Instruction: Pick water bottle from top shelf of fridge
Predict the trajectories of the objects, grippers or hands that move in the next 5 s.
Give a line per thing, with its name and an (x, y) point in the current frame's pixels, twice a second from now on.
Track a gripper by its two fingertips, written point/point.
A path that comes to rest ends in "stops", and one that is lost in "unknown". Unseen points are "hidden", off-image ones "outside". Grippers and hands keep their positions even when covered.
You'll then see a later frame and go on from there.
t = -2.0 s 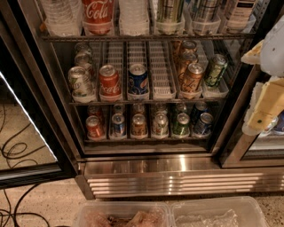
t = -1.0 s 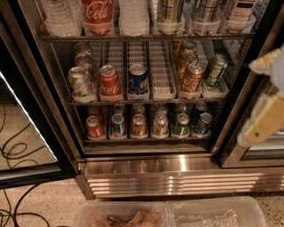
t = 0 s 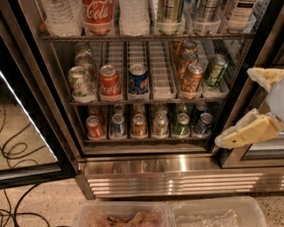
robot gripper with yellow fingers: (218, 141)/(249, 72) (214, 141)/(255, 77) (217, 123)/(266, 60) (222, 95)/(279, 32) (224, 86)/(282, 22) (203, 81)/(280, 21) (170, 76)/(256, 16) (151, 76)/(236, 18) (131, 77)/(216, 19) (127, 66)/(210, 15) (126, 63)/(208, 14)

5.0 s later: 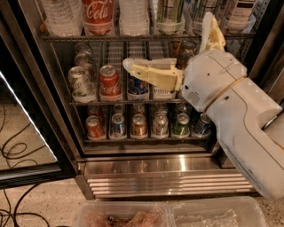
robot gripper with yellow fingers: (126, 63)/(208, 14) (123, 65)/(206, 17) (124, 63)/(205, 17) (128, 60)/(205, 16) (121, 55)/(195, 11) (105, 56)/(175, 8) (103, 55)/(173, 7) (98, 50)/(165, 4) (92, 45)/(157, 2) (92, 39)/(157, 0) (97, 36)/(164, 0)

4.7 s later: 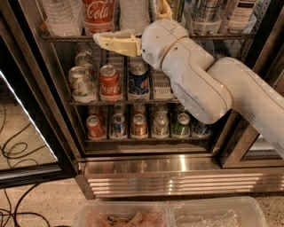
robot gripper with yellow fingers: (95, 37)/(161, 0) (98, 36)/(165, 0) (94, 37)/(162, 0) (96, 33)/(156, 0) (99, 29)/(152, 0) (102, 27)/(150, 0) (112, 18)/(165, 0) (114, 17)/(162, 0) (111, 18)/(159, 0) (108, 19)/(156, 0) (118, 15)/(166, 0)

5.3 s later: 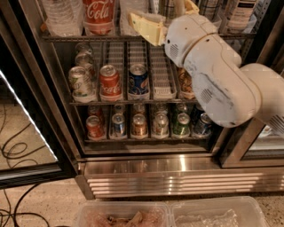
robot gripper with yellow fingers: (128, 11)/(177, 0) (120, 15)/(174, 0) (113, 20)/(167, 2) (107, 25)/(158, 6) (101, 30)/(148, 10) (101, 24)/(149, 6) (101, 18)/(150, 2) (101, 13)/(150, 0) (100, 11)/(150, 0) (102, 11)/(151, 0) (96, 16)/(148, 0)

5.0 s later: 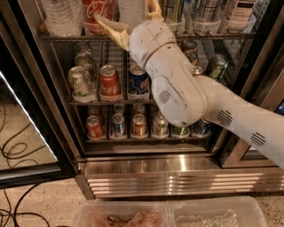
robot gripper with yellow fingers: (96, 16)/(148, 0) (89, 23)/(148, 0) (90, 21)/(146, 0) (89, 18)/(142, 0) (82, 13)/(132, 0) (80, 14)/(130, 0) (82, 8)/(128, 0) (65, 3)/(115, 0) (51, 8)/(105, 0) (41, 4)/(107, 0) (31, 0)/(109, 0)

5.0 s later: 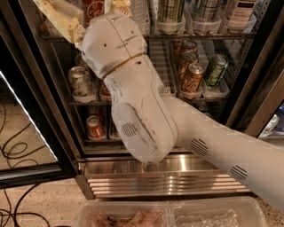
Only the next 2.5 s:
robot gripper with yellow fingers: (31, 0)/(109, 0) (21, 0)/(104, 0) (13, 1)/(100, 0) (4, 5)/(94, 0) (0, 18)/(95, 0) (0, 29)/(98, 0)

